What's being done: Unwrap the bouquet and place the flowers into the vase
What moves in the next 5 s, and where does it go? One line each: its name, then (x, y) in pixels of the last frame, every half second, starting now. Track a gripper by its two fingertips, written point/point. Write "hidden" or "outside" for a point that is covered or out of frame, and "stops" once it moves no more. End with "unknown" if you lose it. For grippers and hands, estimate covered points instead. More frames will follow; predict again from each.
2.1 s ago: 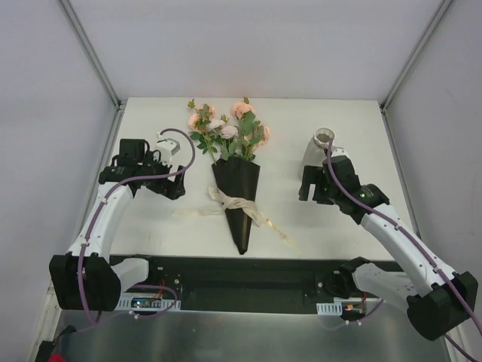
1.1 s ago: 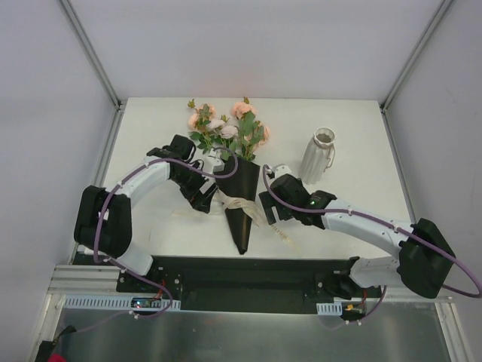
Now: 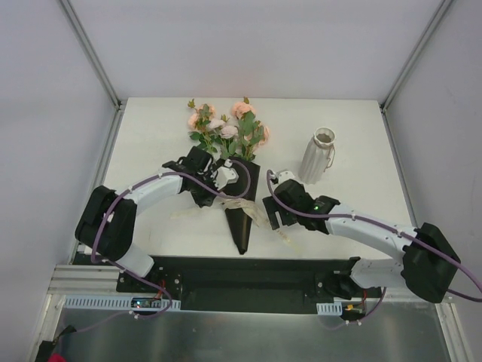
cream ribbon: (236, 208) (231, 206) (230, 205) (232, 205) (234, 204) (232, 203) (228, 202) (227, 201) (226, 200) (227, 200) (235, 199)
robot's left gripper: (211, 204)/(211, 204) (192, 189)/(192, 189) (189, 189)/(189, 189) (188, 186)/(188, 186) (185, 182)/(185, 182) (142, 170)/(142, 170) (149, 173)/(149, 173) (143, 176)/(143, 176) (134, 178)/(134, 178) (109, 175)/(136, 178) (166, 158)/(186, 169)
robot's right gripper: (272, 219)/(293, 211) (263, 222)/(281, 209) (256, 213)/(268, 204) (258, 210)/(258, 210) (298, 197)/(298, 197) (340, 185)/(340, 185) (256, 215)/(274, 197) (246, 208)/(254, 199) (268, 197)/(268, 197) (321, 188)/(348, 187) (257, 215)/(277, 196)

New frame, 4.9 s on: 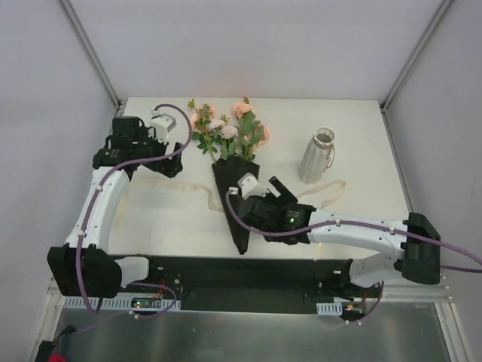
black wrapping paper: (237, 196) (237, 196) (237, 194) (237, 191) (237, 189) (237, 187) (237, 185) stops
peach rose stem with small blooms: (210, 146) (210, 146) (210, 145) (210, 143) (210, 142) (210, 140) (210, 139) stops
pale pink rose stem: (225, 154) (225, 154) (225, 152) (225, 151) (225, 149) (225, 148) stops
robot's left gripper: (158, 156)/(180, 167) (176, 166)/(195, 175) (174, 168)/(193, 177) (168, 167)/(188, 176) stops
robot's right gripper: (261, 209)/(283, 191) (245, 245)/(254, 220) (240, 255)/(247, 229) (236, 247)/(243, 223) (231, 248)/(239, 223) (234, 234)/(242, 211) (232, 226)/(239, 209) (231, 205)/(247, 190) (240, 213)/(260, 196) (230, 232)/(243, 210) (229, 217)/(241, 197)

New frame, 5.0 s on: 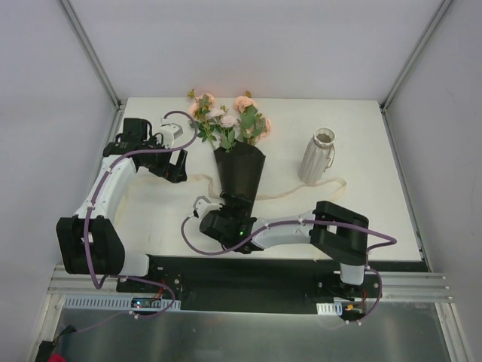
black wrapping paper: (240, 183) (239, 180) (253, 187) (263, 197) (263, 197) (263, 197) (263, 197) (251, 197) (238, 197) (232, 199) (232, 199)
robot's left gripper: (167, 168)/(186, 178) (166, 166)/(186, 176) (167, 159)/(187, 169) (193, 148)/(210, 161) (184, 152)/(202, 165) (180, 162)/(198, 175) (177, 162)/(196, 175) (139, 151)/(165, 154) (109, 151)/(139, 147) (114, 147)/(144, 145) (193, 163)/(209, 170)
robot's right gripper: (229, 215)/(241, 196) (231, 193)/(252, 178) (270, 196)/(298, 189) (291, 194)/(321, 198) (287, 185)/(311, 192) (285, 181)/(296, 183) (278, 172)/(278, 172) (217, 159)/(217, 159) (168, 181)/(170, 180) (183, 182)/(200, 173) (244, 151)/(263, 146)

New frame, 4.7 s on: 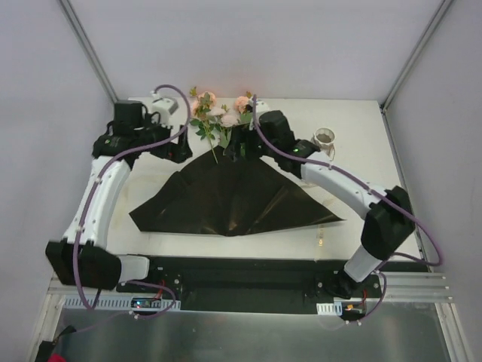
robot's left gripper: (168, 144)/(190, 153) (198, 163)/(212, 170) (205, 166)/(216, 173) (209, 174)/(217, 179) (212, 173)/(213, 173) (211, 170)/(213, 172) (213, 171)/(224, 181) (212, 167)/(223, 177) (213, 169)/(223, 178) (216, 174)/(220, 178) (218, 176)/(218, 176)
robot's right gripper: (224, 152)/(243, 147) (252, 158)/(271, 153) (254, 157)/(272, 152) (254, 158)/(271, 153) (254, 158)/(270, 153) (260, 151)/(278, 145) (262, 154)/(280, 149) (261, 159)/(278, 154) (259, 159)/(276, 153) stops

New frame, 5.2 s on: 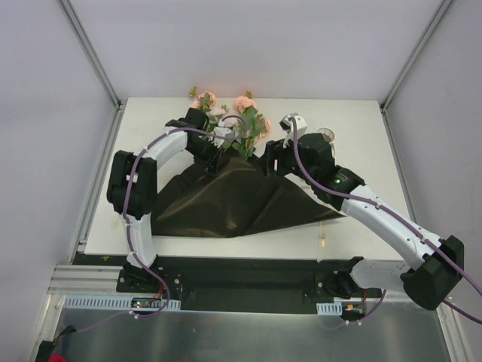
robot's left gripper: (217, 173)/(217, 173) (217, 174)/(218, 175) (200, 208)/(203, 225) (192, 195)/(193, 230) (193, 152)/(208, 176) (187, 178)/(205, 191) (207, 161)/(221, 170) (217, 160)/(224, 164) (215, 164)/(229, 169) (218, 169)/(225, 171) (219, 172)/(222, 173)
robot's right gripper: (258, 160)/(273, 154) (262, 155)/(279, 148) (263, 151)/(280, 144) (241, 209)/(255, 197) (253, 229)/(267, 217) (256, 182)/(272, 175) (261, 188)/(276, 180) (261, 188)/(276, 182) (262, 187)/(276, 181) (261, 187)/(275, 181) (257, 187)/(271, 180)

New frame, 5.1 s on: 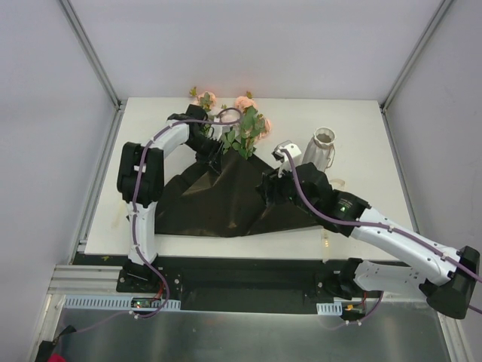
black wrapping paper: (232, 200) (232, 200) (232, 200) (232, 207) (233, 220) (233, 239) stops
robot's left gripper: (219, 171)/(222, 172) (222, 171)/(222, 171) (227, 171)/(227, 171) (213, 223)/(213, 223) (207, 236)/(196, 267) (210, 191)/(217, 216) (192, 195)/(202, 202) (186, 185)/(194, 187) stops
robot's right gripper: (256, 187)/(270, 180) (255, 189)/(268, 182) (263, 171)/(278, 163) (265, 162)/(279, 155) (243, 218)/(253, 210) (255, 220)/(270, 210) (241, 159)/(253, 156) (237, 159)/(248, 157) (236, 160)/(243, 158) (238, 159)/(241, 159) (240, 139)/(241, 139)

